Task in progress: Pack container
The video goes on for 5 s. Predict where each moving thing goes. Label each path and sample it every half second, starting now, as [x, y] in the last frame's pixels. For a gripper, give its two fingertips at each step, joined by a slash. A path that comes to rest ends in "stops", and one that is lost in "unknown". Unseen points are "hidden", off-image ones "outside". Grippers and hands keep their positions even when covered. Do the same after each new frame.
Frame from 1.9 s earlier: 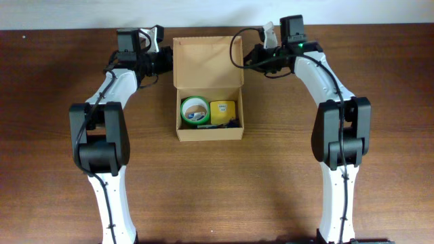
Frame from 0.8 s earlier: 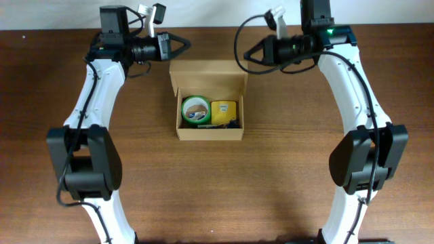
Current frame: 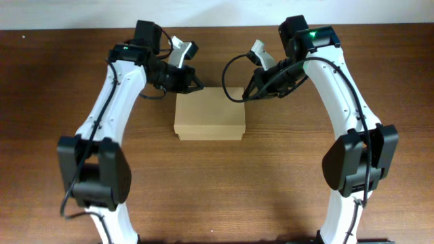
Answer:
robot's left gripper: [203, 86]/[203, 86] [191, 89]/[191, 89] [193, 117]/[193, 117] [189, 122]/[189, 122] [190, 124]/[190, 124] [188, 117]/[188, 117] [164, 132]/[182, 144] [156, 128]/[190, 151] [139, 134]/[177, 153] [133, 160]/[167, 168] [139, 185]/[171, 191]
robot's right gripper: [244, 98]/[244, 98] [263, 93]/[263, 93] [259, 116]/[259, 116] [237, 121]/[237, 121] [233, 126]/[233, 126] [236, 117]/[236, 117] [258, 138]/[273, 127] [253, 145]/[281, 124] [241, 137]/[268, 122] [233, 139]/[259, 130] [232, 142]/[258, 134]

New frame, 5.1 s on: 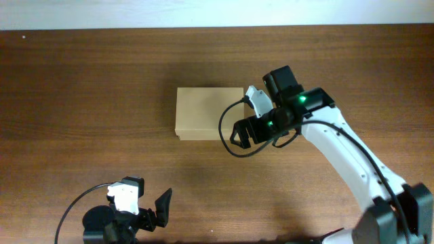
robot's left gripper: [138, 185]/[170, 191] [138, 185]/[170, 191] [138, 185]/[170, 191] [138, 185]/[170, 191] [138, 185]/[170, 191] [138, 185]/[170, 191] [138, 185]/[170, 191] [134, 181]/[167, 186] [125, 160]/[161, 167] stops
robot's right gripper: [232, 141]/[258, 133] [249, 155]/[276, 136] [263, 209]/[287, 189] [266, 217]/[288, 194] [260, 188]/[286, 165] [265, 169]/[294, 150] stops

